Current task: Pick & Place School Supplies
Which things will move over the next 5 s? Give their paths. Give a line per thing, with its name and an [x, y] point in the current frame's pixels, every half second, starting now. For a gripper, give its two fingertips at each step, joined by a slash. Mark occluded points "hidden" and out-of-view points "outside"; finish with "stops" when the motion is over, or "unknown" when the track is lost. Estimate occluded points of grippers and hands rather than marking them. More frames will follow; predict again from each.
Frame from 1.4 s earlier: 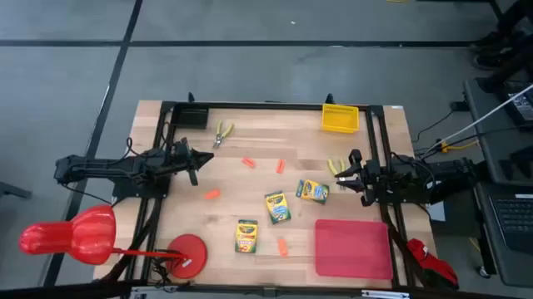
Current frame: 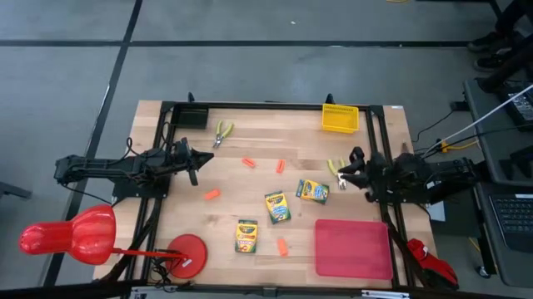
robot's left gripper: [215, 155]/[215, 156] [215, 155]/[215, 155] [212, 150]/[212, 150] [185, 158]/[185, 158] [220, 166]/[220, 167] [236, 197]/[236, 197] [249, 202]/[250, 203] [257, 211]/[258, 211] [245, 230]/[245, 230] [240, 242]/[240, 242] [244, 251]/[244, 252]
robot's right gripper: [342, 175]/[339, 170] [351, 153]/[347, 153] [369, 138]/[365, 136] [373, 142]/[367, 136] [333, 171]/[334, 168] [331, 204]/[334, 200] [324, 207]/[328, 204] [309, 210]/[312, 208] [299, 211]/[302, 208] [298, 208]/[301, 206] [303, 220]/[305, 216]

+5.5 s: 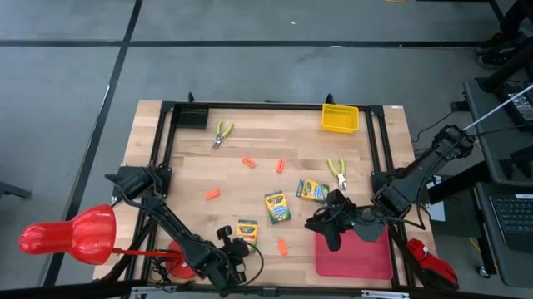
yellow and green crayon box: [247, 236] [247, 236] [242, 250] [240, 259] stops
robot's left gripper: [247, 251]/[247, 251] [247, 249]/[247, 249] [243, 260]/[243, 260] [237, 269]/[237, 269] [229, 263]/[229, 263] [218, 249]/[218, 249] [206, 251]/[206, 251] [199, 253]/[199, 253] [200, 231]/[200, 231] [212, 201]/[212, 201] [216, 211]/[216, 211]
robot's right gripper: [306, 226]/[307, 222] [306, 228]/[308, 223] [306, 228]/[308, 223] [307, 229]/[308, 224] [303, 236]/[304, 232] [291, 258]/[291, 253] [264, 252]/[268, 248] [251, 259]/[258, 254] [248, 254]/[256, 250] stops

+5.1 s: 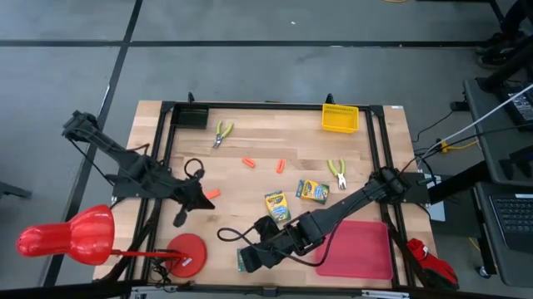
yellow and green crayon box: [242, 260] [242, 260] [242, 260] [242, 260] [242, 260] [242, 260] [242, 260] [248, 256] [276, 245] [302, 247] [328, 249]
robot's left gripper: [215, 208]/[215, 208] [214, 199]/[214, 199] [213, 199]/[213, 199] [213, 198]/[213, 199] [213, 197]/[213, 198] [212, 197]/[212, 197] [212, 197]/[212, 197] [211, 196]/[211, 196] [211, 194]/[211, 195] [217, 208]/[217, 208] [223, 227]/[223, 227]
robot's right gripper: [248, 257]/[257, 253] [250, 264]/[259, 261] [243, 260]/[252, 257] [242, 259]/[251, 256] [242, 258]/[251, 256] [240, 259]/[248, 256] [241, 258]/[245, 256] [241, 250]/[241, 250] [296, 237]/[296, 237] [322, 257]/[322, 257] [325, 245]/[325, 245]

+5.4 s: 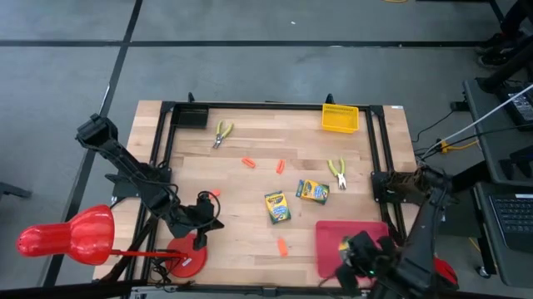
yellow and green crayon box: [349, 251] [350, 253] [337, 262] [334, 257] stops
robot's left gripper: [224, 227]/[224, 227] [228, 227]/[228, 227] [229, 227]/[229, 228] [230, 227]/[230, 228] [233, 220]/[233, 220] [238, 211]/[238, 211] [235, 197]/[238, 199] [251, 200]/[253, 202] [254, 194]/[256, 195] [251, 200]/[252, 202] [251, 204]/[252, 205]
robot's right gripper: [350, 257]/[350, 257] [355, 258]/[355, 258] [343, 267]/[344, 267] [332, 248]/[340, 244] [320, 213]/[328, 210] [297, 210]/[303, 205] [305, 215]/[311, 210] [295, 221]/[300, 216] [282, 214]/[288, 210] [282, 210]/[288, 208] [284, 205]/[287, 203]

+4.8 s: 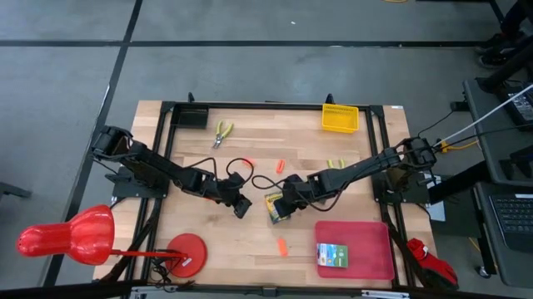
yellow and green crayon box: [277, 207] [277, 207] [276, 208] [276, 209] [276, 211] [284, 207] [313, 227] [342, 247] [346, 244] stops
robot's left gripper: [250, 202]/[252, 204] [253, 204]/[254, 206] [253, 204]/[254, 206] [251, 201]/[252, 202] [248, 203]/[250, 205] [240, 200]/[242, 202] [237, 202]/[239, 204] [236, 203]/[238, 206] stops
robot's right gripper: [284, 208]/[288, 206] [285, 201]/[288, 200] [285, 203]/[288, 201] [281, 204]/[284, 203] [283, 208]/[283, 208] [292, 203]/[292, 203] [325, 219]/[325, 219] [347, 240]/[349, 239] [333, 220]/[341, 218] [327, 207]/[334, 206] [324, 201]/[329, 201]

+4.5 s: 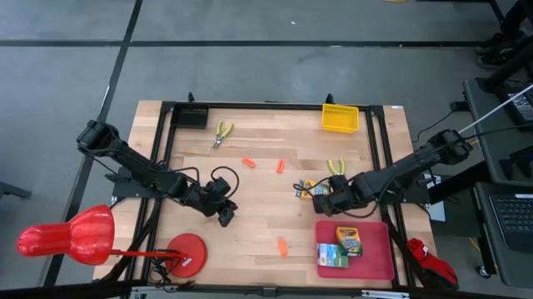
robot's left gripper: [236, 206]/[238, 208] [239, 206]/[241, 208] [240, 205]/[241, 208] [240, 205]/[241, 207] [240, 206]/[241, 208] [240, 206]/[241, 208] [240, 207]/[241, 209] [240, 207]/[241, 209] [240, 205]/[241, 208] [245, 201]/[247, 203] [249, 198]/[250, 200]
robot's right gripper: [327, 207]/[334, 206] [324, 201]/[329, 201] [326, 199]/[326, 199] [323, 199]/[325, 199] [323, 197]/[327, 197] [323, 198]/[327, 198] [324, 198]/[324, 198] [316, 195]/[316, 195] [313, 196]/[315, 196] [318, 194]/[319, 195] [319, 193]/[319, 193]

